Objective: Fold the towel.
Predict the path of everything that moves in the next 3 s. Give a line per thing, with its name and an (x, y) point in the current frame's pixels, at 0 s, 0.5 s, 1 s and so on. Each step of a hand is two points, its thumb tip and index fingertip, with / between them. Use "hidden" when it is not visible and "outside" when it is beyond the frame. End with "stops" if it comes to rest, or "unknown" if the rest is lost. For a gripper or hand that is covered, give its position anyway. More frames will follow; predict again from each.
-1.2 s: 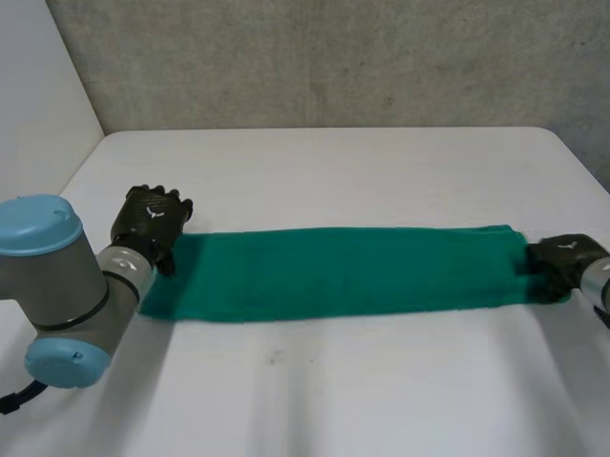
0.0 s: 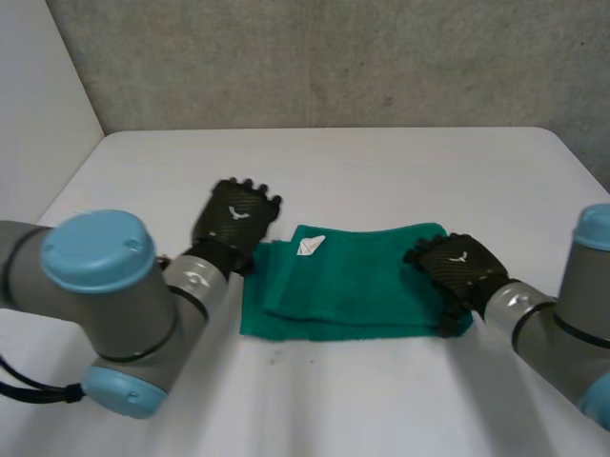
green towel: (356, 285) (356, 285) (353, 288) (328, 290) (315, 293) (313, 299) (309, 304)
left robot hand: (247, 269)/(276, 202) (263, 305)/(291, 248) (263, 345)/(292, 288) (226, 316)/(250, 238) (263, 278)/(281, 189) (288, 304)/(301, 219) (269, 346)/(277, 264)
right robot hand: (445, 330)/(406, 259) (445, 341)/(414, 267) (445, 331)/(428, 278) (343, 326)/(323, 290) (332, 300)/(306, 236) (362, 300)/(339, 223) (353, 326)/(332, 256)

